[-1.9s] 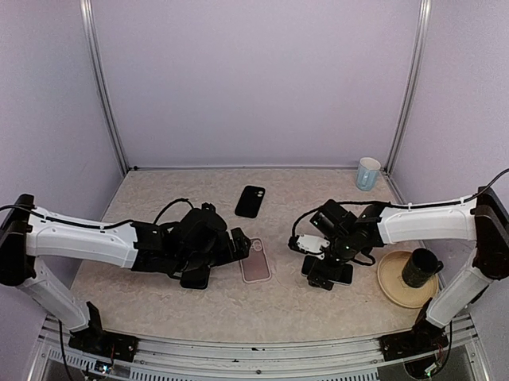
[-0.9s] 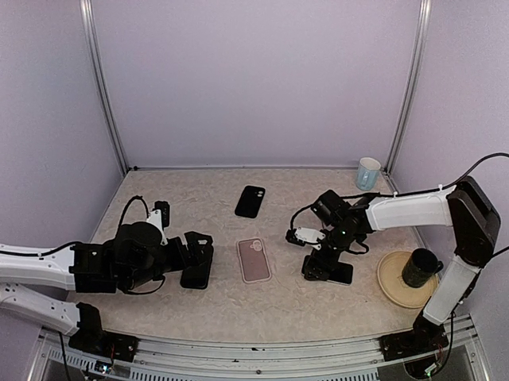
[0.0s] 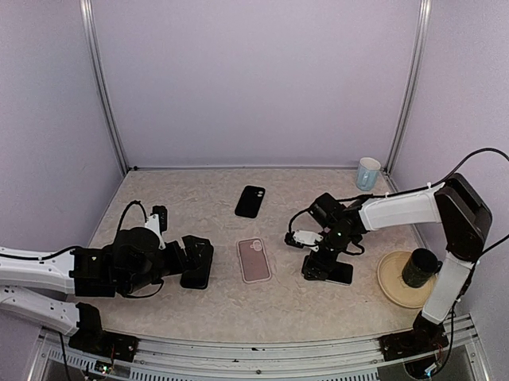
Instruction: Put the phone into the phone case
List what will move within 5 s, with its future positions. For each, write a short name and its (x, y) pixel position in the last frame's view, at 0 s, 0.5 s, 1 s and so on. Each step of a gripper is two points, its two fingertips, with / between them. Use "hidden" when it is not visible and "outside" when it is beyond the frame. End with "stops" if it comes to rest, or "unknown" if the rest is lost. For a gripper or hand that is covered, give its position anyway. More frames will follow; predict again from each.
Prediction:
black-screened phone: (327, 271) (323, 273) (321, 276) (320, 276) (319, 276) (316, 275) (307, 271) (286, 272) (272, 274) (265, 275) (264, 275)
robot's left gripper: (181, 250)/(209, 243) (181, 250)/(209, 242) (186, 255)/(214, 249) (187, 256)/(214, 249) (186, 256)/(213, 249) (189, 256)/(215, 249) (198, 265)/(226, 260) (219, 268)/(246, 265) (235, 273)/(255, 271) (249, 273)/(258, 272) (253, 271)/(255, 271)
robot's right gripper: (307, 277)/(317, 255) (303, 276)/(310, 259) (296, 282)/(304, 260) (304, 286)/(312, 261) (307, 285)/(313, 264) (303, 283)/(309, 264) (294, 279)/(301, 259) (272, 280)/(280, 255) (260, 286)/(267, 260) (253, 289)/(260, 262) (253, 287)/(260, 260)

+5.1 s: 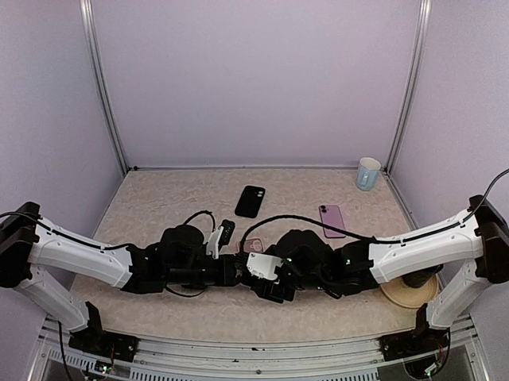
black-screened phone: (264, 275) (260, 266) (256, 258) (252, 250) (257, 253) (261, 255) (261, 255) (261, 255) (261, 255) (274, 257) (289, 261)
robot's left gripper: (253, 271)/(255, 271) (238, 262)/(240, 262) (228, 253)/(229, 254) (228, 246)/(228, 247) (237, 250)/(238, 251) (239, 250)/(239, 251) (238, 249)/(239, 250) (237, 247)/(237, 248) (237, 247)/(237, 249) (222, 232)/(232, 236) (219, 246)/(235, 243)
robot's right gripper: (253, 287)/(260, 260) (250, 275)/(268, 236) (278, 242)/(299, 219) (273, 244)/(287, 230) (263, 261)/(268, 248) (263, 269)/(264, 258) (264, 269)/(264, 259) (270, 266)/(269, 255) (268, 263)/(268, 261) (277, 260)/(277, 259) (281, 265)/(282, 265)

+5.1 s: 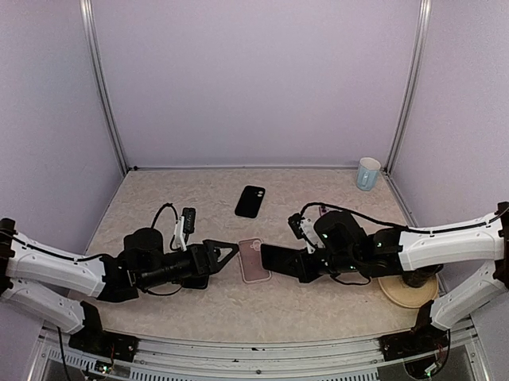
black-screened phone: (291, 261) (315, 243) (328, 237) (338, 236) (322, 238) (288, 241) (265, 243) (263, 247) (263, 250) (259, 256) (264, 263)
clear pink phone case: (254, 260) (254, 260) (256, 259) (266, 254) (267, 254) (266, 254) (266, 254) (266, 254) (266, 257) (264, 263) (260, 273)
robot's left gripper: (220, 252)/(237, 248) (234, 273)/(257, 267) (247, 278)/(272, 272) (274, 273)/(297, 267) (257, 257)/(279, 250) (207, 240)/(232, 234) (171, 243)/(194, 237) (178, 243)/(201, 237) (179, 243)/(200, 237) (181, 244)/(204, 239) (185, 247)/(207, 242)
robot's right gripper: (285, 265)/(287, 264) (311, 245)/(313, 244) (326, 241)/(328, 240) (336, 239)/(338, 239) (328, 242)/(330, 242) (286, 244)/(287, 243) (262, 245)/(263, 244) (261, 248)/(263, 247) (259, 251)/(261, 250) (256, 259)/(258, 258) (261, 269)/(262, 268)

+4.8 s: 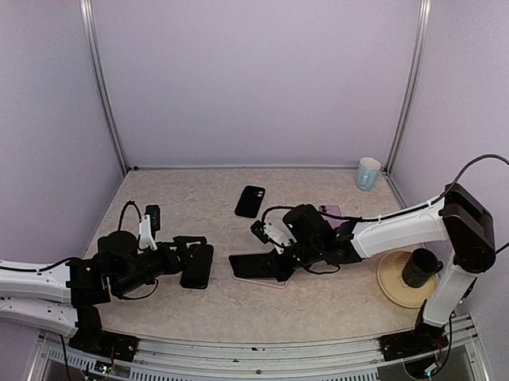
black-screened phone: (258, 266) (271, 260) (282, 255) (284, 257) (280, 260) (273, 266) (270, 269) (267, 271) stops
robot's left gripper: (183, 245)/(205, 240) (189, 253)/(214, 248) (208, 256)/(234, 252) (216, 258)/(241, 255) (222, 261)/(247, 258) (225, 266)/(250, 263) (227, 271)/(252, 268) (230, 273)/(255, 270) (231, 274)/(257, 271) stops
robot's right gripper: (258, 269)/(259, 268) (271, 260)/(272, 259) (282, 258)/(283, 258) (283, 261)/(285, 261) (276, 267)/(277, 267) (274, 269)/(275, 269) (272, 271)/(273, 272) (270, 272)/(271, 273) (268, 273)/(269, 274) stops

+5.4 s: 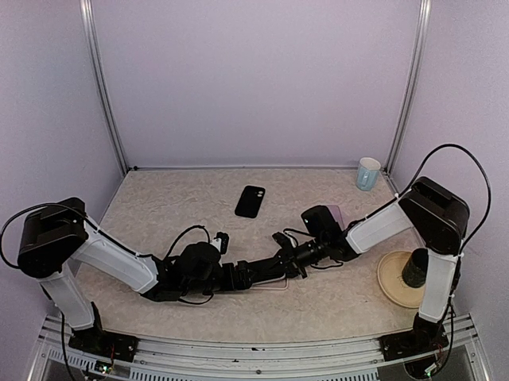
black-screened phone: (262, 271) (261, 271) (260, 271) (263, 273) (264, 266) (262, 261) (259, 262) (258, 264) (258, 266) (259, 267) (259, 270)
clear pink phone case: (259, 275) (259, 275) (258, 275) (262, 277) (262, 272) (260, 267) (258, 265) (257, 266) stops
robot's left gripper: (233, 276)/(259, 273) (232, 276)/(258, 272) (230, 277)/(256, 273) (232, 268)/(257, 264) (226, 268)/(250, 263) (236, 264)/(256, 261) (243, 265)/(258, 264) (248, 270)/(258, 269) (251, 273)/(256, 272) (254, 274)/(256, 274) (254, 276)/(256, 277)
robot's right gripper: (263, 274)/(264, 275) (261, 274)/(262, 275) (260, 275)/(260, 276) (265, 277)/(266, 278) (265, 266)/(266, 267) (266, 264)/(266, 264) (265, 265)/(265, 265) (263, 268)/(264, 268) (264, 269)/(264, 270) (265, 270)/(265, 270) (266, 274)/(266, 274)

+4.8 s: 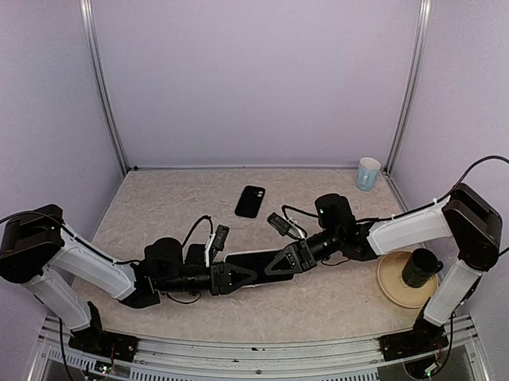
black-screened phone: (259, 268) (259, 273) (258, 275) (256, 280) (254, 283) (250, 278) (245, 277) (244, 279) (243, 280) (245, 279) (248, 282)
clear pink phone case: (257, 268) (258, 272) (257, 274) (255, 277) (253, 278) (249, 274) (244, 274) (243, 276) (242, 277) (244, 276) (247, 279)
robot's left gripper: (254, 275)/(256, 276) (255, 279)/(256, 280) (253, 280)/(255, 283) (252, 285)/(253, 288) (248, 286)/(250, 290) (245, 278)/(247, 282) (238, 278)/(240, 281) (237, 282)/(239, 286) (239, 287)/(240, 291) (240, 283)/(240, 286) (244, 286)/(243, 289)
robot's right gripper: (266, 272)/(266, 272) (270, 275)/(270, 274) (277, 274)/(276, 272) (281, 274)/(280, 271) (278, 279)/(277, 275) (287, 264)/(286, 257) (289, 261)/(288, 254) (283, 269)/(282, 263) (290, 266)/(289, 256) (292, 271)/(284, 261) (287, 271)/(281, 266)

